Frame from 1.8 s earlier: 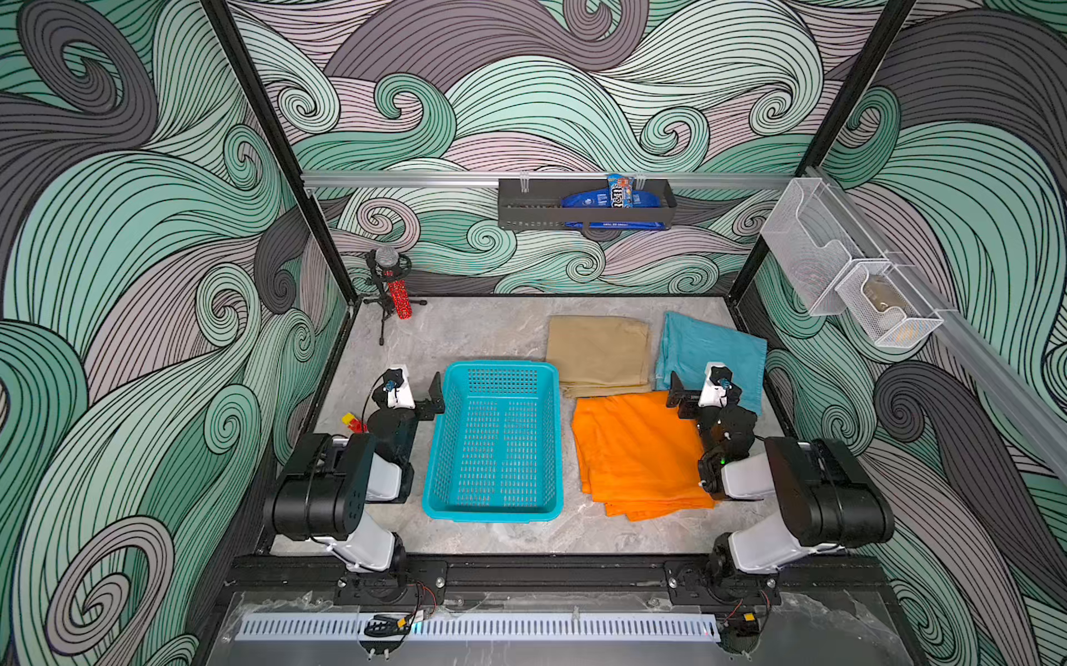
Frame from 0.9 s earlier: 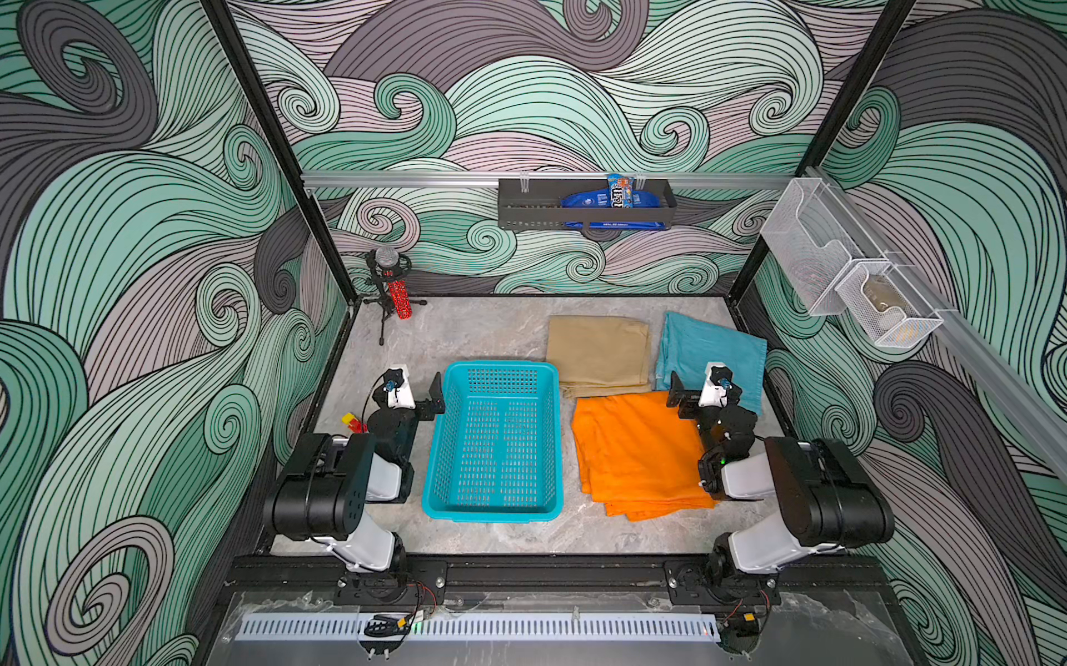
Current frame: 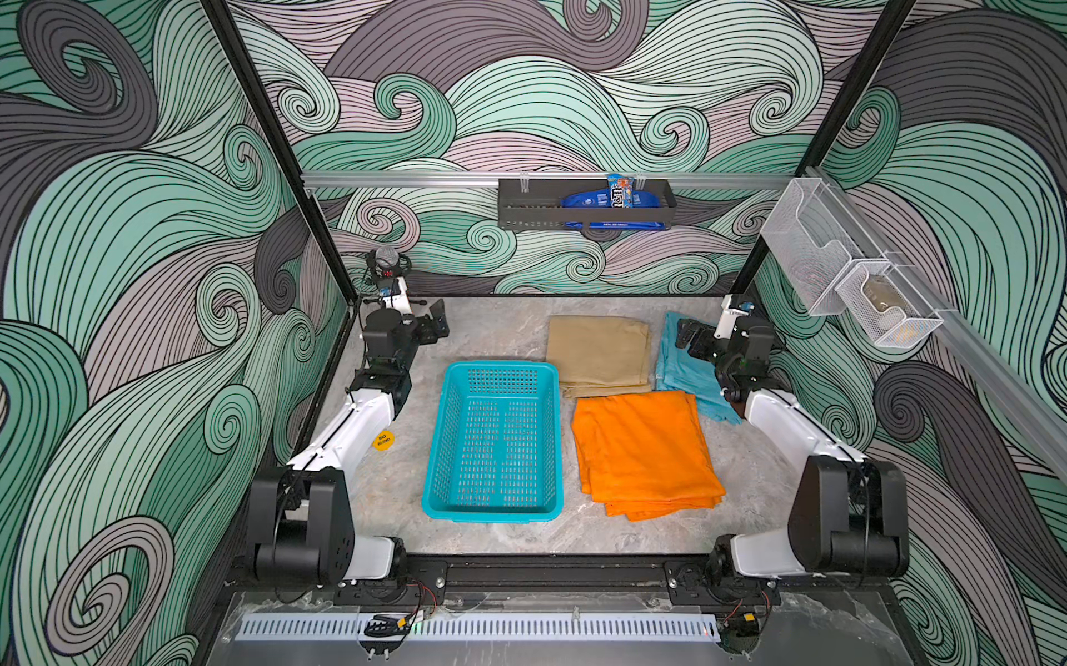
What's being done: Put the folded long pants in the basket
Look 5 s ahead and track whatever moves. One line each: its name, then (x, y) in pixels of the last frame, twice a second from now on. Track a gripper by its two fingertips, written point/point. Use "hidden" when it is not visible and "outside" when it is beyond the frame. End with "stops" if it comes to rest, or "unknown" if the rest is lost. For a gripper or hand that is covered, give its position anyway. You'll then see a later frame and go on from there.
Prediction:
folded tan pants: (600, 353) (600, 353) (600, 353) (600, 353) (600, 353) (601, 354) (603, 355) (603, 353) (610, 316) (584, 330) (539, 379)
robot's left gripper: (402, 309)/(443, 303) (491, 302)/(526, 301) (519, 322)/(550, 316) (522, 336)/(551, 329) (527, 343)/(554, 335) (555, 353)/(578, 346) (574, 354)/(576, 353) (577, 345)/(580, 343) (584, 303)/(587, 301) (565, 302)/(569, 300) (498, 366)/(502, 365)
robot's right gripper: (679, 322)/(717, 333) (643, 329)/(670, 342) (630, 344)/(656, 357) (612, 345)/(637, 356) (609, 342)/(634, 353) (615, 346)/(642, 357) (623, 352)/(626, 353) (623, 348)/(627, 350) (635, 304)/(640, 306) (612, 312)/(618, 313) (542, 382)/(549, 382)

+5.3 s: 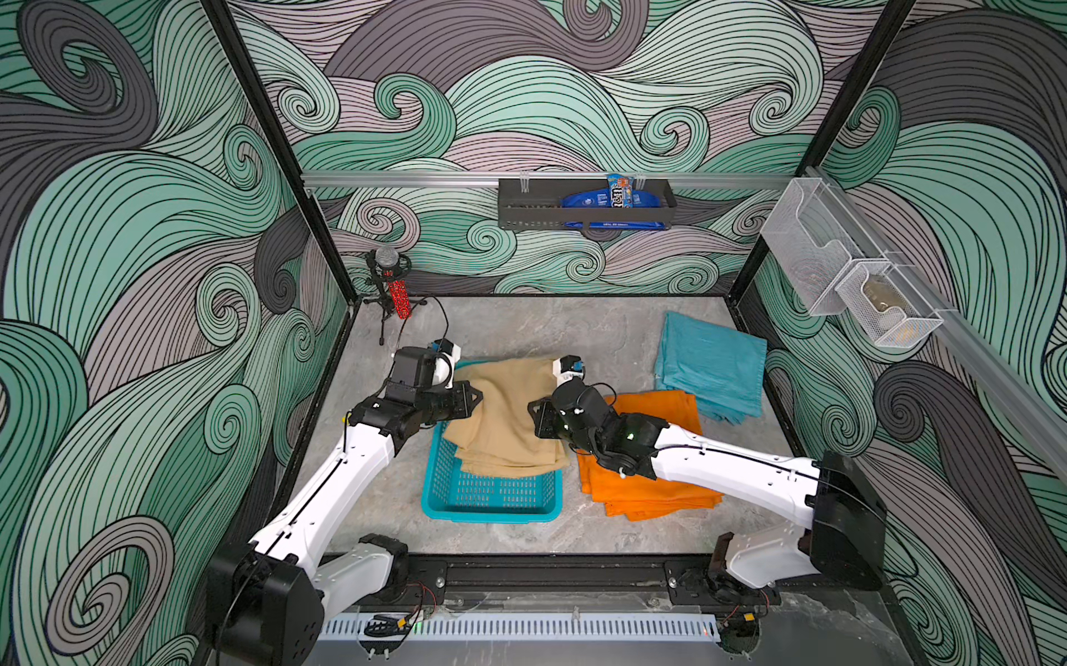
folded tan pants: (507, 416) (499, 432) (497, 438) (497, 440) (497, 440) (491, 425) (485, 388) (483, 360) stops
teal plastic basket: (495, 440) (496, 440) (500, 439) (502, 438) (502, 438) (497, 420) (490, 382) (487, 355) stops
robot's left gripper: (475, 396)/(480, 395) (466, 413)/(471, 413) (459, 419)/(476, 417) (444, 394)/(484, 389) (436, 371)/(476, 364) (430, 374)/(471, 366) (433, 373)/(473, 365) (453, 374)/(488, 365) (511, 414)/(541, 413) (549, 460)/(583, 458) (558, 466)/(593, 461)
robot's right gripper: (530, 407)/(536, 408) (523, 421)/(530, 422) (509, 415)/(540, 420) (524, 395)/(554, 394) (553, 435)/(575, 430) (546, 418)/(552, 417) (535, 362)/(541, 362) (521, 328)/(557, 329) (644, 361)/(683, 372) (683, 409)/(718, 431) (669, 419)/(700, 440)

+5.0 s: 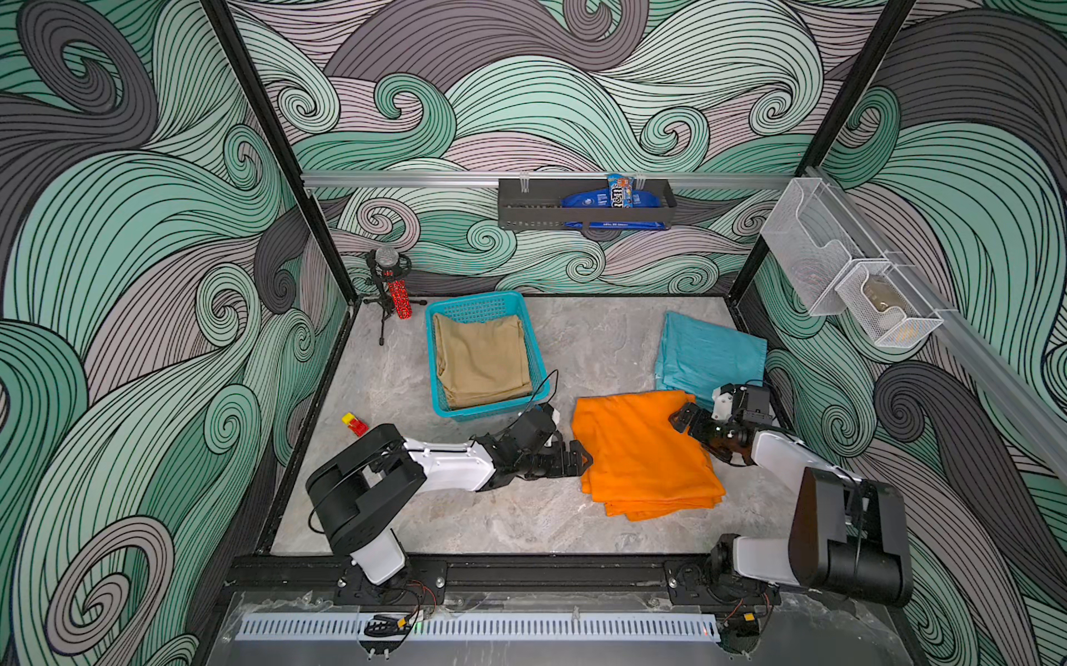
folded orange pants: (644, 453) (636, 454) (638, 455) (638, 454) (640, 450) (644, 438) (639, 409) (609, 355) (567, 321) (516, 323) (492, 336)
robot's left gripper: (556, 466)/(591, 462) (569, 459)/(601, 455) (578, 457)/(603, 454) (595, 458)/(599, 457) (597, 457)/(602, 456) (607, 443)/(612, 442) (612, 399)/(618, 399) (577, 355)/(582, 354) (535, 315)/(539, 314) (468, 302)/(472, 299) (459, 307)/(462, 303)
robot's right gripper: (670, 418)/(701, 440) (651, 421)/(681, 440) (658, 421)/(688, 436) (663, 432)/(667, 433) (661, 426)/(666, 429) (658, 415)/(663, 417) (654, 373)/(659, 376) (618, 326)/(624, 328) (578, 290)/(584, 291) (508, 296)/(514, 297) (499, 310)/(505, 311)

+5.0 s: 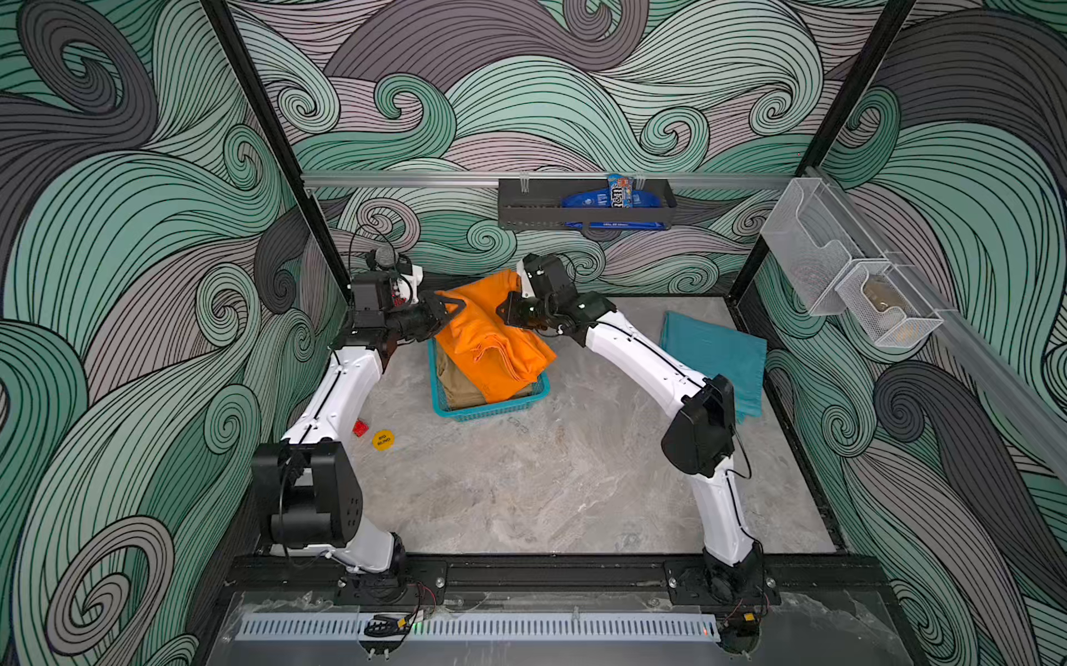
folded teal pants: (710, 366) (710, 366) (710, 366) (710, 366) (710, 366) (710, 366) (697, 371) (650, 390) stops
robot's left gripper: (459, 307)/(462, 303) (459, 326)/(462, 322) (450, 356)/(467, 341) (425, 332)/(454, 314) (481, 311)/(513, 302) (554, 335)/(585, 334) (578, 381)/(607, 378) (581, 383)/(610, 380) (570, 381)/(603, 378) (589, 374)/(625, 375) (576, 402)/(612, 400)
robot's right gripper: (499, 310)/(505, 311) (508, 322)/(514, 323) (507, 325)/(518, 327) (519, 310)/(549, 315) (623, 322)/(659, 331) (705, 354)/(737, 371) (661, 368)/(678, 373) (616, 393)/(634, 395) (651, 357)/(679, 366) (685, 375)/(714, 396) (674, 383)/(697, 404)

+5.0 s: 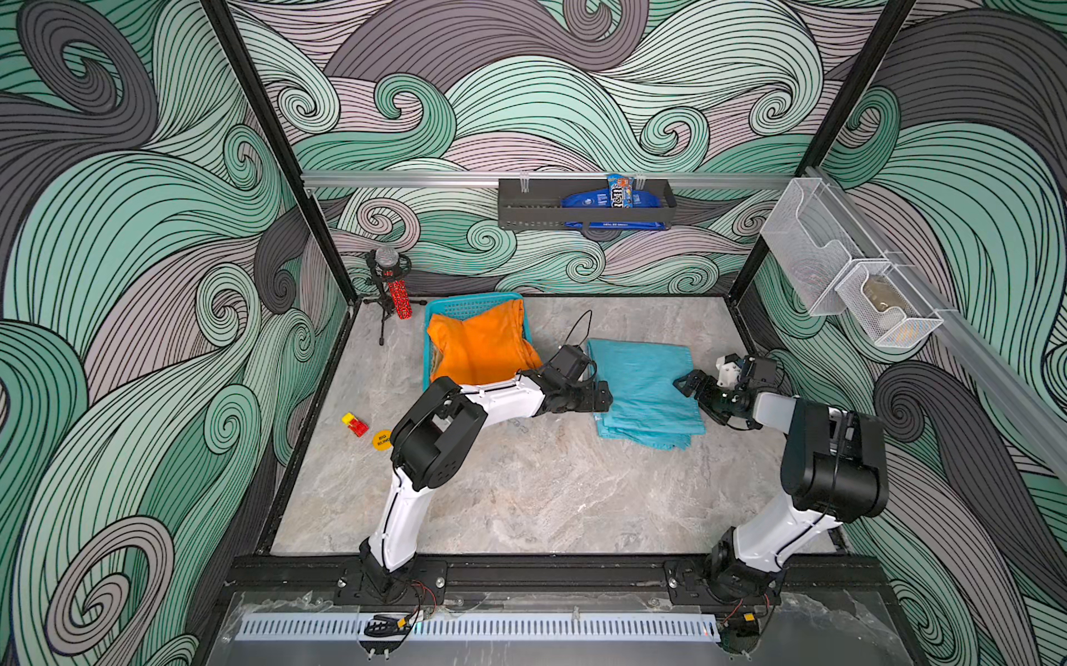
folded teal pants: (644, 391) (641, 391) (638, 393) (642, 390) (612, 331) (540, 302) (484, 328) (477, 347) stops
robot's left gripper: (576, 402)/(612, 400) (588, 403)/(619, 397) (604, 407)/(607, 406) (613, 395)/(617, 394) (596, 338)/(600, 337) (524, 308)/(528, 307) (453, 342)/(457, 340) (446, 361)/(449, 359) (421, 342)/(455, 327) (395, 347)/(435, 341) (409, 372)/(447, 376)
robot's right gripper: (674, 383)/(697, 404) (656, 385)/(679, 401) (664, 397)/(666, 398) (660, 383)/(663, 385) (625, 327)/(629, 329) (557, 296)/(561, 297) (502, 320)/(506, 321) (499, 342)/(504, 342) (514, 319)/(538, 324) (630, 335)/(665, 340) (674, 385)/(715, 390)

